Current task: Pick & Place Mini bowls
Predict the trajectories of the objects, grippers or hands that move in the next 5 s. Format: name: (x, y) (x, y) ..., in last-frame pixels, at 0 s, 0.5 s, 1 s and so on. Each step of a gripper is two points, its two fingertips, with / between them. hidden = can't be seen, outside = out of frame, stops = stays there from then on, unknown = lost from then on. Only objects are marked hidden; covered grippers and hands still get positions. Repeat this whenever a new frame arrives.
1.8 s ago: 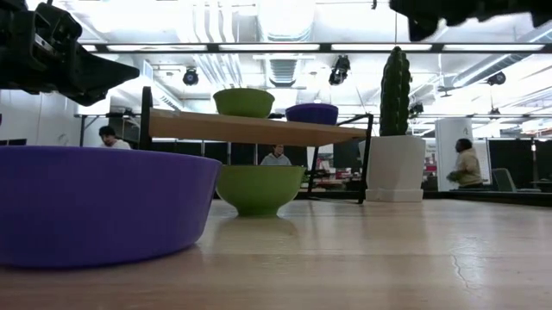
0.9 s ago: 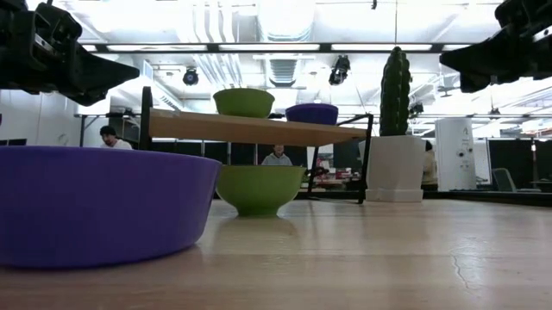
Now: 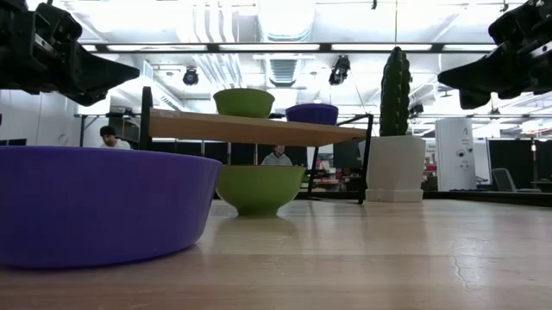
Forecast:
green bowl: (260, 189) (260, 189) (260, 189) (260, 189) (260, 189) (260, 189) (260, 189) (260, 189) (260, 189) (260, 189) (265, 170)
robot's left gripper: (135, 79)/(135, 79) (135, 79)/(135, 79) (135, 70)/(135, 70) (123, 1)/(123, 1) outside (237, 1)/outside (268, 75)/(269, 73) (272, 130)/(272, 132) (263, 154)/(263, 159) (257, 168)/(257, 172) (268, 151)/(268, 151)

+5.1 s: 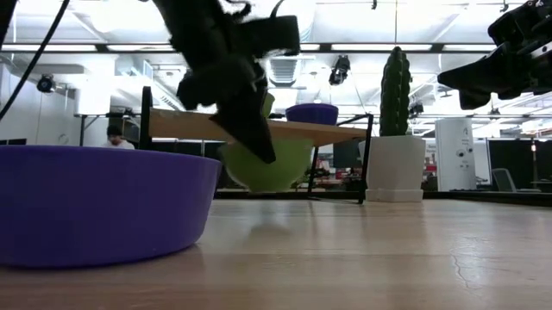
green bowl: (267, 165) (279, 95) (273, 28) (253, 57) (254, 68) (246, 69) (233, 67) (237, 74) (241, 80) (245, 86) (244, 88)
robot's left gripper: (271, 141)/(271, 141) (281, 68)/(281, 68) (267, 16)/(267, 16) (252, 49)/(252, 49) (256, 61)/(256, 61) (252, 59)/(252, 59) (241, 56)/(241, 55) (248, 69)/(248, 69) (250, 80)/(250, 80) stops

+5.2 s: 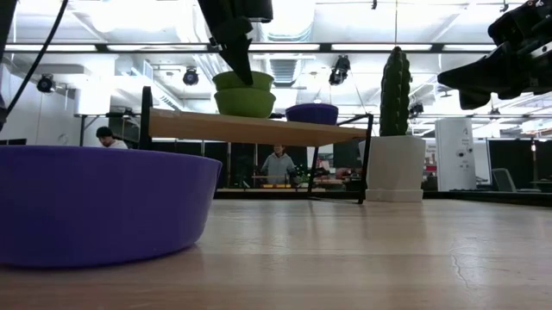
robot's left gripper: (247, 79)/(247, 79) (246, 80)/(247, 80) (250, 67)/(250, 67) (242, 75)/(243, 76) (227, 47)/(228, 46) (167, 30)/(165, 26) (29, 74)/(21, 66) outside outside outside outside

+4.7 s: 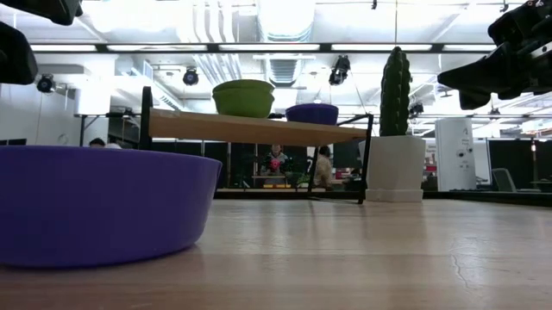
green bowl: hidden hidden hidden hidden (0, 184) (9, 166) (46, 135) (134, 67) (195, 44) (223, 40) (238, 47)
robot's left gripper: outside outside outside outside outside outside (25, 88)/(25, 88) (130, 12)/(130, 12) (198, 7)/(198, 7) (221, 5)/(221, 5) (234, 31)/(234, 31)

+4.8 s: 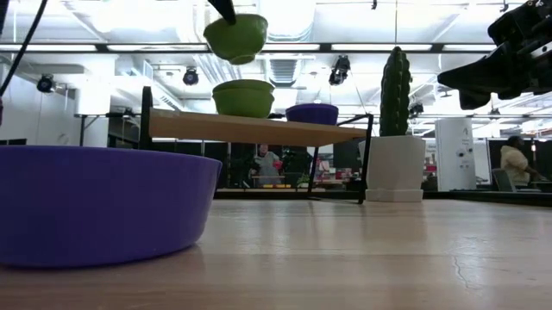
green bowl: (235, 38) (242, 60) (248, 79) (247, 82) (244, 85) stops
robot's left gripper: (230, 22)/(230, 22) (242, 48)/(242, 48) (245, 62)/(245, 62) (242, 66)/(242, 66) (240, 71)/(240, 71) (238, 71)/(237, 72) (233, 52)/(233, 53) (227, 23)/(224, 14) (165, 42)/(147, 27) (41, 54)/outside (25, 155)/outside

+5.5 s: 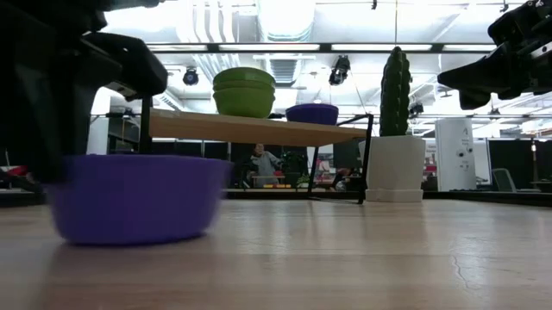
purple bowl: (136, 198) (197, 96) (229, 69) (256, 46) (274, 30) (292, 14) (289, 17) (289, 20) hidden hidden hidden
robot's left gripper: (79, 150)/(74, 149) (171, 26)/(171, 26) (220, 0)/(220, 0) (234, 24)/(234, 24) (258, 6)/(258, 6) outside outside outside outside outside outside
robot's right gripper: (438, 79)/(438, 79) (438, 79)/(438, 79) (439, 79)/(438, 79) (439, 79)/(438, 79) (439, 79)/(439, 79) (439, 79)/(438, 79) (439, 79)/(438, 79) (438, 79)/(438, 79) (438, 79)/(438, 79) (432, 81)/(432, 81) outside

